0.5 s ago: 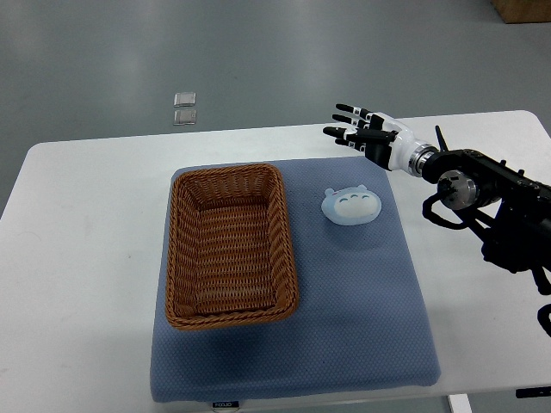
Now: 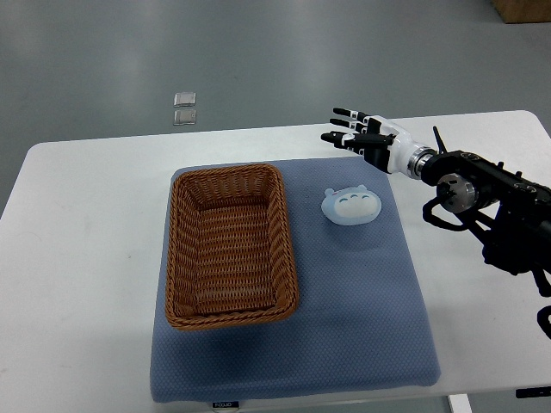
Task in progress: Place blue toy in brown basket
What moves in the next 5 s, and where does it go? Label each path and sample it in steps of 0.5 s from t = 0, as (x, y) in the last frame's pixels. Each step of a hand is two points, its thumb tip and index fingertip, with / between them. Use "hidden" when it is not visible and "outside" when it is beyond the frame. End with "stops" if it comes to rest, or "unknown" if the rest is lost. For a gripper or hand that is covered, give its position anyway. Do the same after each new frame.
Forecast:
light blue plush toy: (351, 206) (351, 206) (351, 206) (352, 206) (342, 209) (292, 215) (243, 222) (224, 232) (223, 257) (221, 266) (219, 264)
white and black five-fingered robot hand: (322, 137)/(334, 111) (337, 172)/(332, 137) (352, 207)/(329, 163) (360, 226)/(330, 184) (347, 223)/(324, 195) (298, 226)/(276, 199) (249, 229)/(228, 203) (232, 230)/(211, 204) (241, 221)/(218, 189) (281, 179)/(270, 151) (330, 129)/(332, 110)

